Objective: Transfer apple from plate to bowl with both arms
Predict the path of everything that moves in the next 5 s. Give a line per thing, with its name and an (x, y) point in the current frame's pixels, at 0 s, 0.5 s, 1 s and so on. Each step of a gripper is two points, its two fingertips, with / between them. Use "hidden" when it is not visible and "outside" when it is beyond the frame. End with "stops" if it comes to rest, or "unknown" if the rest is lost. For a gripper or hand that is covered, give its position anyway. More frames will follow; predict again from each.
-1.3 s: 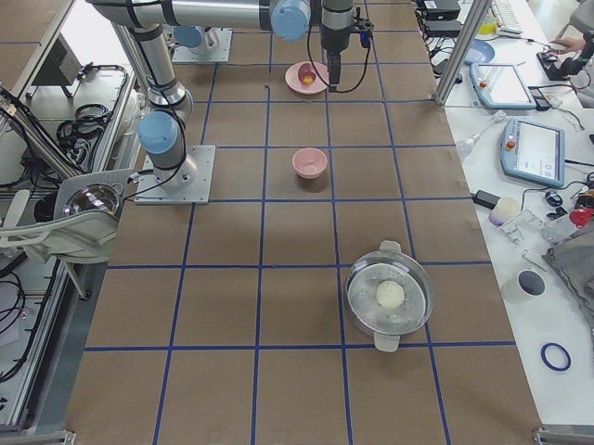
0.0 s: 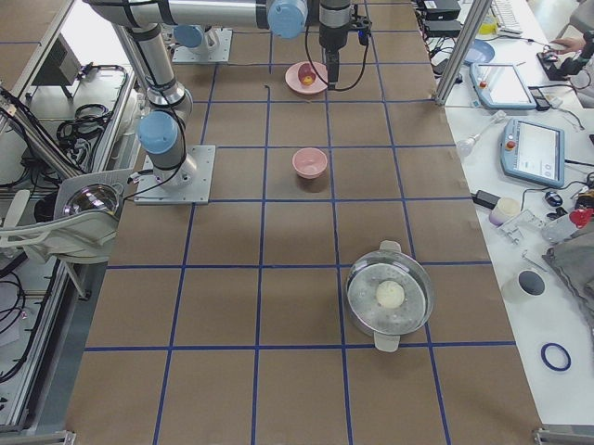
red apple: (307, 74) (307, 74) (307, 74) (307, 74) (307, 74) (307, 74) hidden hidden hidden (308, 73) (314, 58)
right gripper: (331, 89)/(331, 85) (332, 89)/(332, 85) (332, 88)/(332, 85) (332, 88)/(332, 84) (335, 99)/(335, 95) (339, 111)/(339, 107) (334, 139)/(334, 134) (326, 160)/(326, 154) (317, 171)/(318, 165) (309, 180)/(310, 173) (309, 162)/(310, 155)
left gripper: outside outside outside outside outside outside (323, 45)/(319, 40) (320, 53)/(316, 47) (315, 67)/(312, 60) (310, 79)/(308, 70) (316, 63)/(313, 56)

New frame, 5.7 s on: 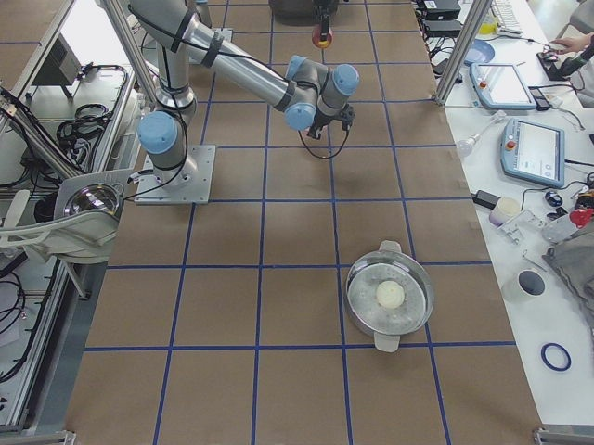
red apple: (322, 37) (320, 42) (317, 47) hidden hidden hidden (303, 107) stops
right gripper: (310, 136)/(311, 130) (307, 131)/(308, 125) (305, 126)/(305, 120) (307, 128)/(308, 120) (329, 131)/(330, 125) (341, 121)/(341, 116) (341, 100)/(341, 96) (339, 94)/(339, 89) (337, 91)/(337, 86) (334, 90)/(334, 86) (331, 90)/(331, 85)
left gripper: (324, 40)/(321, 34) (323, 45)/(317, 40) (322, 50)/(313, 45) (313, 62)/(304, 58) (312, 77)/(301, 73) (311, 91)/(299, 87) (310, 105)/(297, 99) (312, 104)/(299, 97) (314, 102)/(301, 93) outside outside

